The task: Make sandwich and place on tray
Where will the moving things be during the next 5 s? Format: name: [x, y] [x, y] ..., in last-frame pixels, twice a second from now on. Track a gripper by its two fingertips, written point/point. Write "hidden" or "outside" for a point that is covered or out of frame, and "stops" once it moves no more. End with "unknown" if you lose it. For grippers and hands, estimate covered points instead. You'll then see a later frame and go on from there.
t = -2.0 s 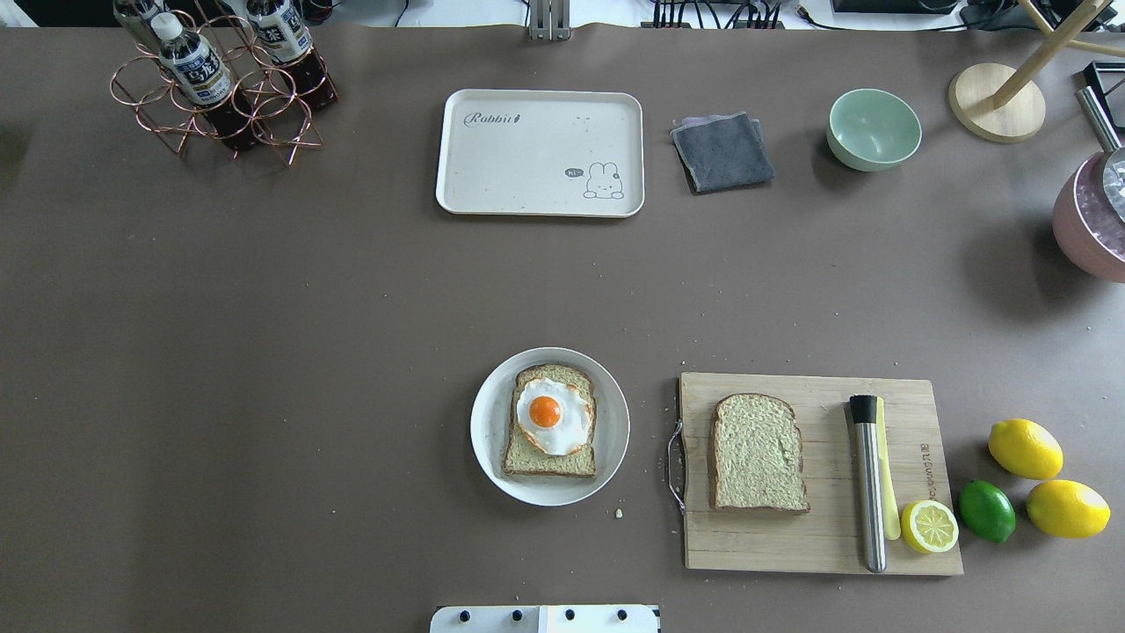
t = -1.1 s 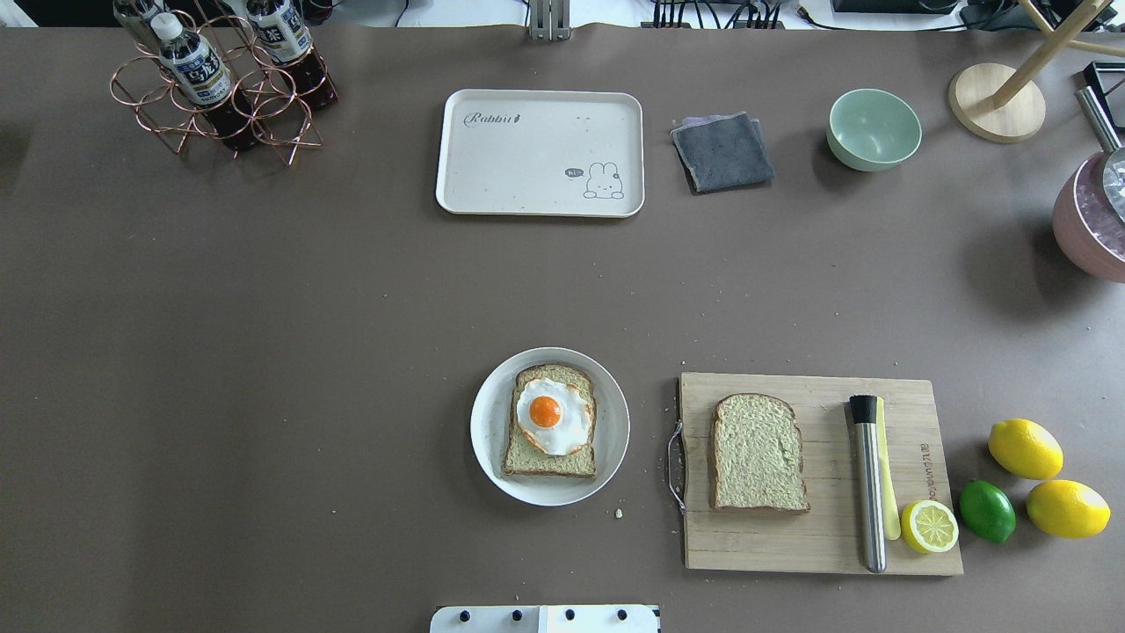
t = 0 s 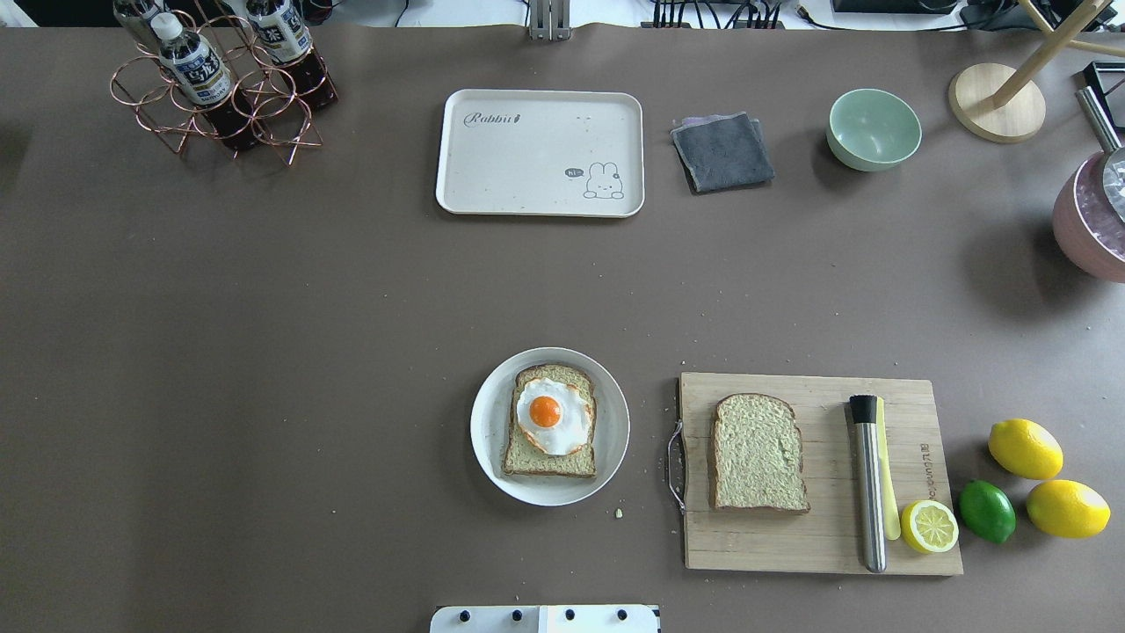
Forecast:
robot's right gripper: outside outside outside outside outside outside outside outside [1044, 307]/[1110, 318] [896, 353]/[956, 369] [800, 409]/[861, 416]

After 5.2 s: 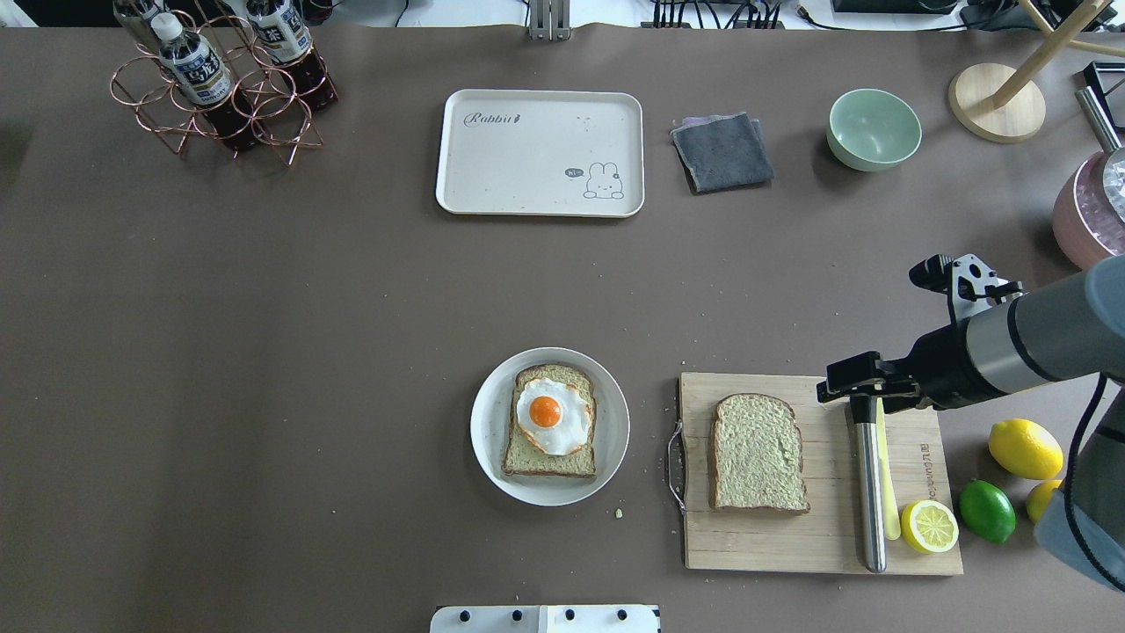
plain bread slice: [759, 454] [759, 454] [759, 454] [750, 447] [740, 439] [715, 432] [592, 429] [541, 433] [535, 428] [538, 420] [540, 420]
robot's right gripper: [786, 422]/[846, 426] [773, 444]/[831, 447] [771, 449]/[826, 452] [777, 449]/[800, 451] [772, 434]/[779, 435] [705, 415]/[711, 416] [618, 431]/[622, 432] [581, 434]/[586, 435] [573, 423]/[577, 423] [575, 418]/[581, 419] [559, 409]/[603, 417]

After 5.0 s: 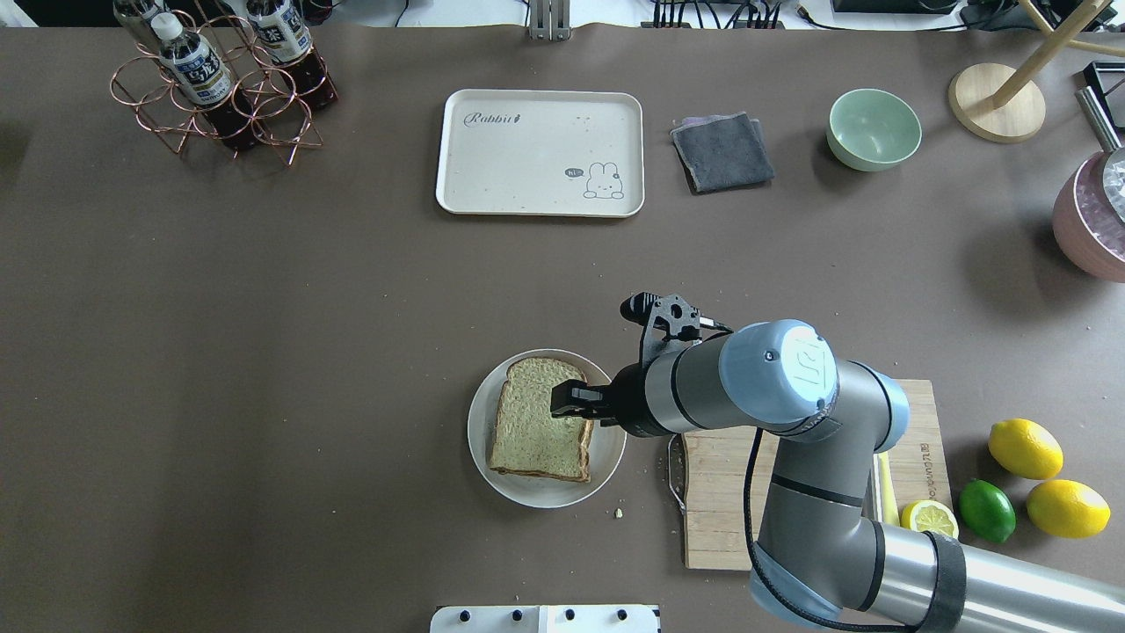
plain bread slice: [540, 420] [540, 420] [540, 420] [540, 420] [540, 420] [540, 420] [540, 420] [540, 420] [541, 403] [543, 359] [549, 342]
round white plate: [547, 429] [547, 429] [547, 429] [547, 429] [547, 429] [547, 429] [547, 429] [547, 429] [548, 421] [553, 402] [556, 390]
plain bread slice: [547, 426] [547, 426] [547, 426] [547, 426] [547, 426] [547, 426] [547, 426] [547, 426] [549, 417] [556, 396] [560, 385]
robot's left gripper: outside outside [44, 353]/[106, 329] [237, 383]/[298, 359] [363, 388]/[419, 370] [419, 390]/[470, 373] [448, 414]/[490, 402] [454, 423]/[493, 412] [464, 422]/[496, 412] [480, 417]/[482, 417] [483, 399]/[485, 399]
robot's right gripper: [560, 409]/[605, 417] [600, 398]/[662, 411] [649, 373]/[710, 389] [683, 349]/[743, 370] [714, 338]/[774, 361] [733, 329]/[792, 354] stops

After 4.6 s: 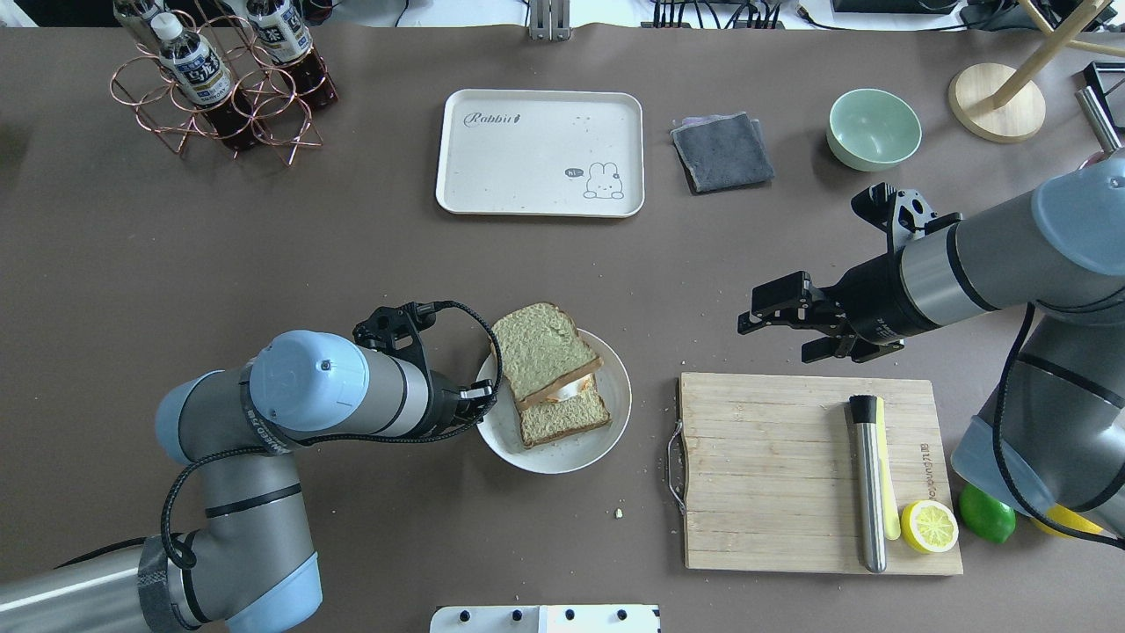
plain bread slice: [543, 353] [550, 340] [550, 289] [540, 171] [527, 90] [531, 87] [532, 104] stops
round white plate: [554, 399] [557, 389] [557, 341] [548, 218] [537, 132] [542, 129] [544, 143] stops
plain bread slice: [557, 394] [560, 384] [561, 336] [551, 217] [539, 133] [544, 131] [547, 145] stops
fried egg: [557, 373] [560, 363] [561, 314] [549, 195] [536, 113] [540, 109] [544, 124] stops
robot's left gripper: [481, 416]/[482, 416] [483, 393]/[484, 393] [478, 308]/[480, 307] [473, 189]/[474, 188] [470, 144]/[471, 143] [483, 162]/[485, 161] [442, 182]/[475, 162] [381, 195]/[429, 175] [208, 185]/[280, 184] [12, 174]/[83, 192] outside
robot's right gripper: [741, 328]/[800, 353] [742, 324]/[801, 350] [751, 311]/[809, 338] [763, 303]/[821, 331] [785, 310]/[843, 334] [788, 308]/[846, 332] [797, 292]/[855, 317] [864, 239]/[919, 255] [988, 196]/[1040, 204] [1121, 192]/outside outside

